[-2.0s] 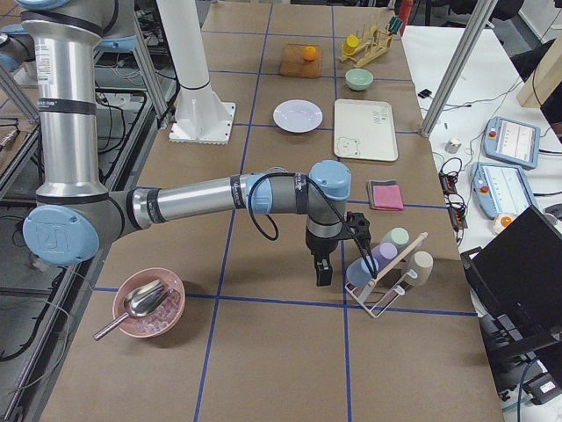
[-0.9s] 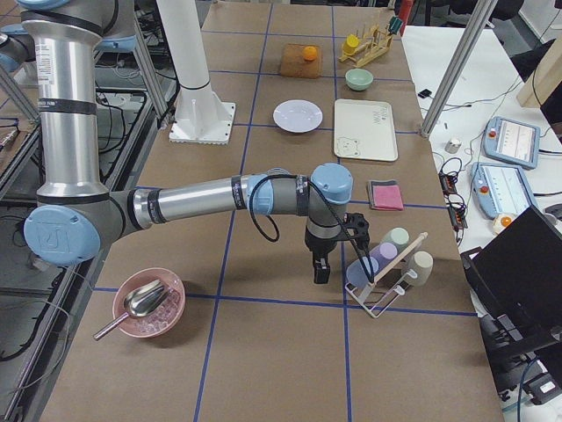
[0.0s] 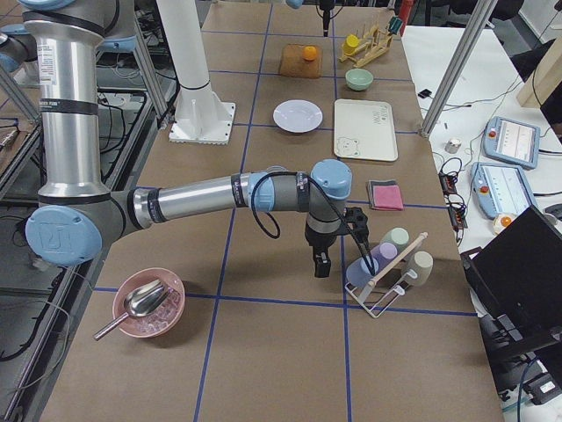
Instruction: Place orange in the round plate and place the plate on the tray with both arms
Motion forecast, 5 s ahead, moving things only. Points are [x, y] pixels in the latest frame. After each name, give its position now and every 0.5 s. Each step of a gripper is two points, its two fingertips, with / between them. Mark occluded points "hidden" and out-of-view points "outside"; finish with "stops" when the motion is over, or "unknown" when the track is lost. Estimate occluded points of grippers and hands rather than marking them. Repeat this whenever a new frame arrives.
orange: [309, 54] [309, 54] [309, 54] [309, 54] [309, 54] [309, 54] [309, 54] [310, 54] [315, 56] [316, 64] [308, 82]
robot's left gripper: [328, 30]/[327, 37] [323, 45]/[321, 53] [319, 43]/[315, 52] [316, 42]/[312, 52] [317, 44]/[313, 53] [316, 45]/[313, 53] [314, 48]/[311, 57] [314, 50]/[311, 57] [316, 52]/[313, 59] [327, 58]/[324, 65] [317, 77]/[315, 84]
robot's right gripper: [313, 246]/[318, 275] [307, 230]/[310, 259] [309, 204]/[310, 231] [307, 190]/[308, 217] [306, 187]/[307, 214] stops

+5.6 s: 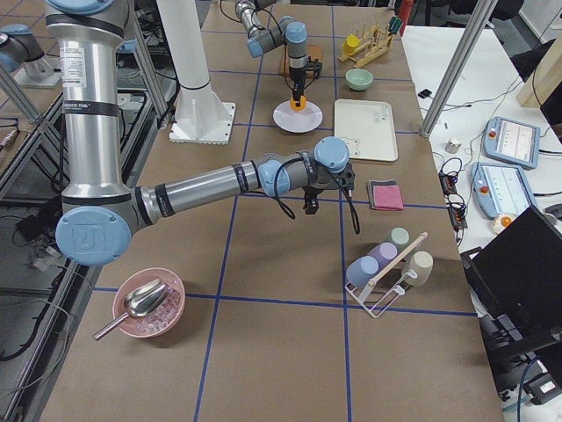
orange: [298, 103] [292, 109] [292, 112] [292, 113] [292, 113] [292, 113] [292, 113] [292, 113] [292, 113] [292, 113] hidden
robot's left gripper: [303, 98]/[300, 107] [297, 105]/[293, 114] [297, 103]/[292, 114] [307, 94]/[301, 105] [328, 71]/[322, 81] [336, 55]/[329, 65] [338, 40]/[332, 50] [338, 34]/[331, 43] stops
robot's right gripper: [304, 181]/[306, 208] [308, 164]/[310, 189] [314, 154]/[317, 178] [321, 142]/[325, 166] [321, 130]/[326, 152] [323, 128]/[327, 149] [316, 130]/[318, 150] [306, 124]/[305, 143] [300, 120]/[299, 139] [297, 118]/[295, 135] [295, 125]/[295, 130]

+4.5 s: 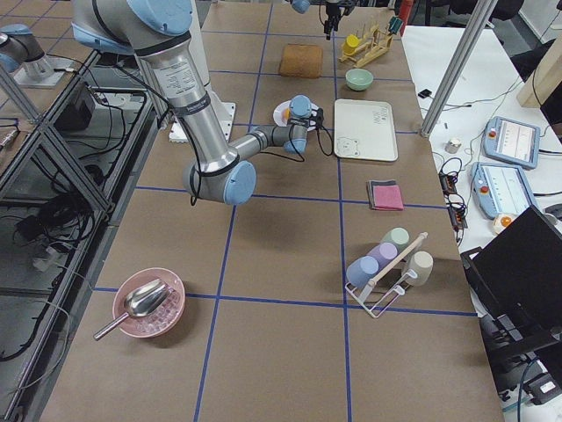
orange: [292, 113] hidden hidden hidden hidden hidden [354, 110] [359, 111] [365, 113] [364, 116] [364, 119]
round white plate: [298, 116] [299, 112] [307, 109] [315, 107] [323, 104] [333, 104] [346, 110] [356, 115] [362, 119] [362, 122] [362, 124]
robot's right gripper: [297, 117]/[295, 136] [296, 124]/[295, 130] [296, 125]/[295, 130] [309, 121]/[308, 125] [326, 113]/[325, 115] [332, 105]/[331, 107] [345, 113]/[344, 114] [358, 122]/[358, 124] [363, 119]/[362, 120] [362, 120]/[361, 124] [358, 123]/[351, 141]

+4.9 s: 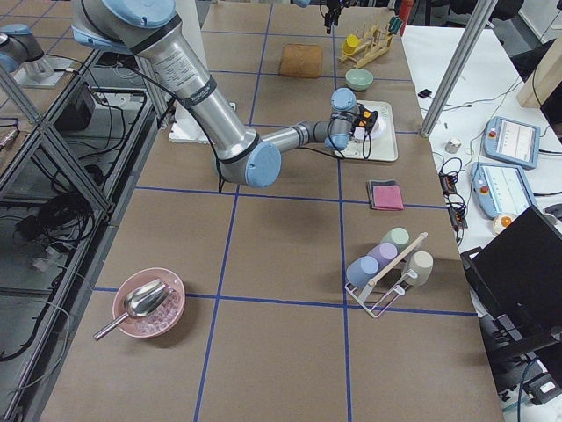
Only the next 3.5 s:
robot's left gripper: [337, 27]/[330, 34] [337, 26]/[330, 34] [338, 26]/[331, 33] [338, 17]/[333, 24] [337, 8]/[333, 15] stops
robot's right gripper: [360, 121]/[353, 138] [353, 133]/[346, 153] [339, 172]/[334, 195] [315, 218]/[312, 243] [295, 247]/[293, 274] [290, 267]/[290, 295] [303, 264]/[305, 293] [322, 258]/[325, 287]

